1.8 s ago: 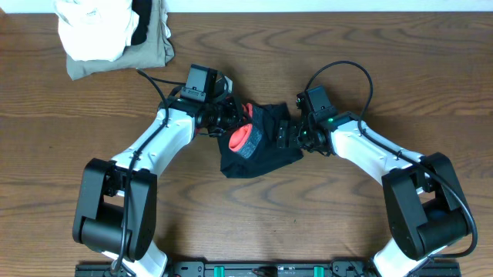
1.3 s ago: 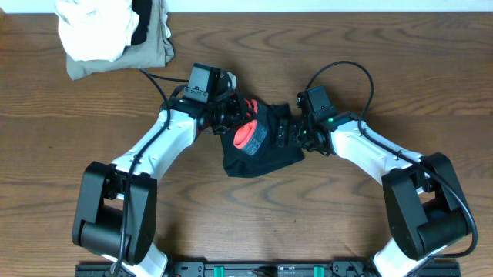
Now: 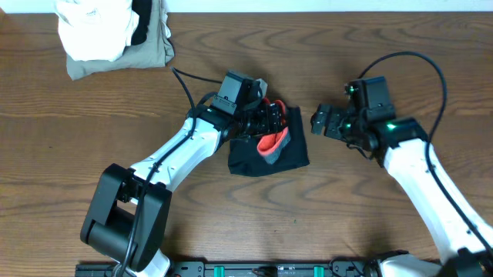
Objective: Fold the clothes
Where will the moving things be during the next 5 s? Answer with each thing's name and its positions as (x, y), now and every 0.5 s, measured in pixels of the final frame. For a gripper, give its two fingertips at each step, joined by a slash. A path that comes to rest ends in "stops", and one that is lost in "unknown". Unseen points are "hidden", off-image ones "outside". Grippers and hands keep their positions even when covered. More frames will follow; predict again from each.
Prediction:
robot's left gripper: (271, 126)/(292, 121) (290, 130)/(310, 127) (210, 123)/(232, 110) (208, 143)/(228, 132) (239, 153)/(259, 146) (234, 158)/(255, 151) (224, 156)/(241, 148) (231, 136)/(250, 130) (268, 140)/(285, 137) (274, 153)/(286, 151) (269, 168)/(281, 166)
robot's right gripper: (314, 118)/(348, 128) (316, 118)/(351, 129) (312, 106)/(319, 107) (273, 118)/(273, 118) (274, 130)/(274, 130) (292, 134)/(292, 134) (304, 136)/(304, 136) (314, 104)/(314, 104) (287, 97)/(287, 97) (282, 105)/(282, 105) (289, 119)/(289, 119)

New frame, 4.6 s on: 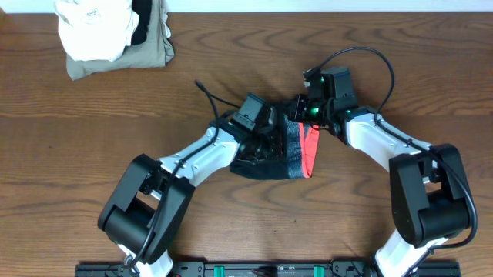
robot's left gripper: (276, 157)/(288, 156) (265, 167)/(277, 165) (250, 163)/(263, 160) (267, 159)/(280, 159) (274, 178)/(288, 178) (265, 185)/(275, 185) (239, 154)/(268, 156) (195, 143)/(232, 140) (177, 145)/(212, 136) stops
robot's right gripper: (283, 108)/(283, 108) (291, 120)/(291, 120) (299, 117)/(299, 117) (313, 101)/(313, 101) (311, 111)/(311, 111) (311, 112)/(311, 112) (309, 118)/(315, 120) (308, 140)/(332, 149) (300, 156)/(333, 167) (292, 151)/(326, 162) (299, 152)/(331, 168)

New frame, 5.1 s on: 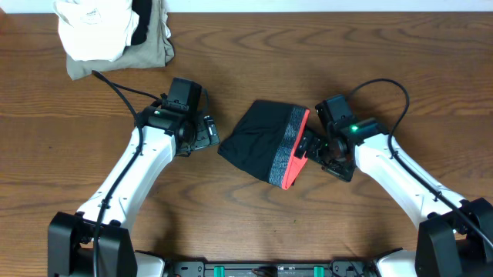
black underwear with red waistband: (270, 143) (270, 143) (270, 143) (270, 143) (270, 143) (270, 143) (271, 144) (276, 146) (280, 147) (282, 147) (284, 148)
robot's left gripper: (177, 145)/(211, 136) (177, 145)/(211, 136) (177, 145)/(212, 136) (180, 137)/(213, 123) (198, 113)/(231, 108) (218, 123)/(247, 123) (226, 135)/(253, 133) (239, 150)/(262, 145) (262, 164)/(282, 159) (233, 153)/(259, 141) (244, 151)/(270, 141)
robot's right gripper: (300, 153)/(332, 171) (301, 151)/(332, 170) (326, 136)/(354, 160) (333, 138)/(361, 162) (338, 137)/(367, 161) stops

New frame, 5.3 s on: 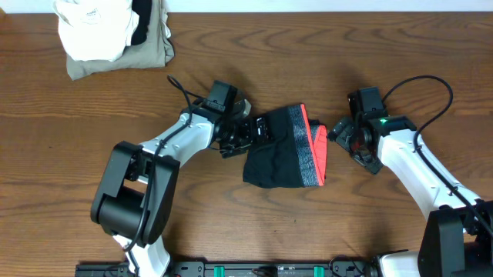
black underwear with red waistband: (285, 148) (286, 148) (286, 144) (272, 120) (235, 87) (222, 79) (199, 47) (165, 10) (133, 15) (101, 19) (98, 19)
robot's left gripper: (249, 149)/(276, 140) (264, 148)/(277, 142) (270, 146)/(271, 146) (253, 117)/(254, 117) (208, 93)/(210, 92) (201, 88)/(202, 88) (183, 38)/(185, 38) outside outside (82, 29)/(83, 25) (79, 29)/(87, 4)

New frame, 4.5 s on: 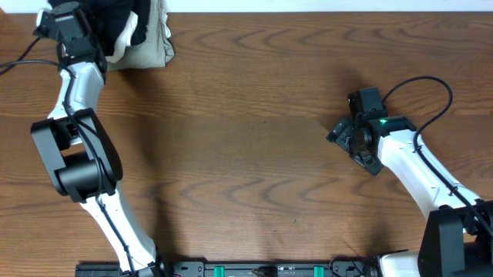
robot's left gripper: (81, 31)/(83, 24) (79, 29)/(87, 3) (61, 17)/outside outside outside (91, 8)/(91, 7) outside (94, 11)/(95, 10) outside outside (90, 89)/(143, 93)
robot's right gripper: (338, 138)/(367, 161) (338, 138)/(367, 161) (338, 138)/(367, 161) (338, 138)/(367, 162) (338, 138)/(367, 161) (338, 138)/(367, 161) (338, 137)/(367, 161) (338, 137)/(366, 160) (335, 138)/(365, 160) (351, 131)/(385, 154) (374, 175)/(411, 193)

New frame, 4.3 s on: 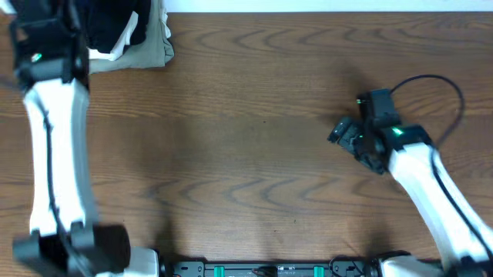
robot's left gripper: outside (54, 45)/(110, 35) (125, 129)/(172, 140) (144, 137)/(182, 141) stops
robot's right gripper: (338, 132)/(369, 155) (365, 160)/(400, 180) (381, 183)/(419, 198) (393, 181)/(433, 198) (393, 183)/(434, 200) (405, 182)/(446, 203) (400, 154)/(441, 168) (384, 142)/(425, 146) (374, 147)/(418, 148) (369, 153)/(413, 154) (369, 153)/(413, 154)

